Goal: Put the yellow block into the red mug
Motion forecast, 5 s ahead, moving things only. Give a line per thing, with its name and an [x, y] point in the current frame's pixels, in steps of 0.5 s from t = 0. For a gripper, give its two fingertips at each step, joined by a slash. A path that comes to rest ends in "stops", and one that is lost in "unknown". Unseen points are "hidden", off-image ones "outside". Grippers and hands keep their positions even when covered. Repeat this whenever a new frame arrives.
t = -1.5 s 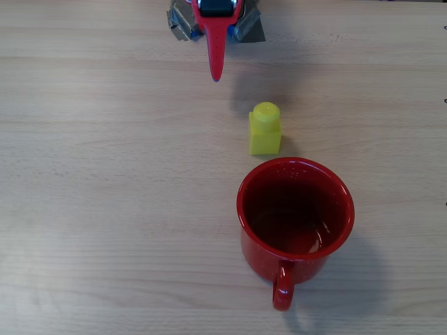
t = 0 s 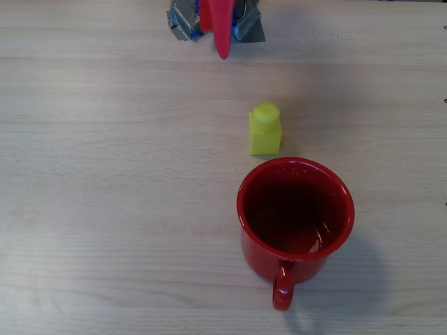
yellow block: [265, 131] [265, 131] [265, 131] [265, 131] [265, 133] [265, 135] [263, 138] [255, 130] [247, 104] [260, 87] [288, 82]
red and blue gripper: [223, 58]/[223, 47] [253, 51]/[250, 36] [258, 77]/[255, 56] [258, 108]/[255, 82] [260, 131]/[257, 100] [262, 154]/[259, 118] [261, 159]/[258, 128] [251, 143]/[250, 121] [243, 116]/[243, 95] [260, 99]/[255, 80] [293, 93]/[279, 75]

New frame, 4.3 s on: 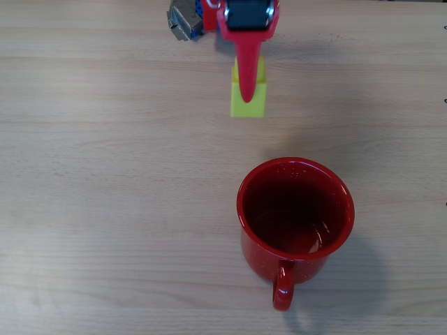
yellow block: [249, 89] [277, 84] [299, 109] [307, 162] [299, 196] [285, 215] [279, 222] stops
red and blue gripper: [247, 101]/[246, 82] [280, 95]/[270, 77] [304, 120]/[288, 98] [311, 175]/[295, 145] [310, 206]/[294, 171] [309, 216]/[292, 177] [299, 197]/[290, 179] [288, 154]/[284, 153] [269, 104]/[267, 105] [237, 72]/[236, 74] [219, 77]/[220, 79]

